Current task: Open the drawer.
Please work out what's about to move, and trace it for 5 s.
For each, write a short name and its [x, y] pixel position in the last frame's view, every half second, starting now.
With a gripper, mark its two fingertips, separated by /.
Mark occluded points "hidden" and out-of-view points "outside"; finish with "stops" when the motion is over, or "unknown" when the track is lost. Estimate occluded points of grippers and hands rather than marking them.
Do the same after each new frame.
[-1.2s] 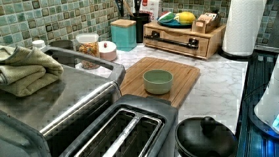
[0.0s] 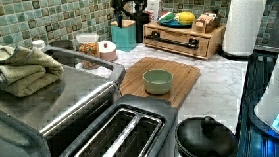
wooden drawer with black handle: [181, 38] [181, 38] [181, 38] [181, 38] [181, 38] [181, 38] [181, 38] [181, 38] [180, 39] [178, 41] [170, 45]
black robot gripper: [120, 27]/[137, 21] [131, 31]/[146, 25] [141, 32]/[153, 27] [148, 37]/[159, 31] [151, 40]/[161, 34] [154, 43]/[164, 37] [156, 50]/[166, 44] [157, 54]/[166, 47] [154, 56]/[164, 49] [148, 59]/[159, 51] [138, 64]/[150, 56]

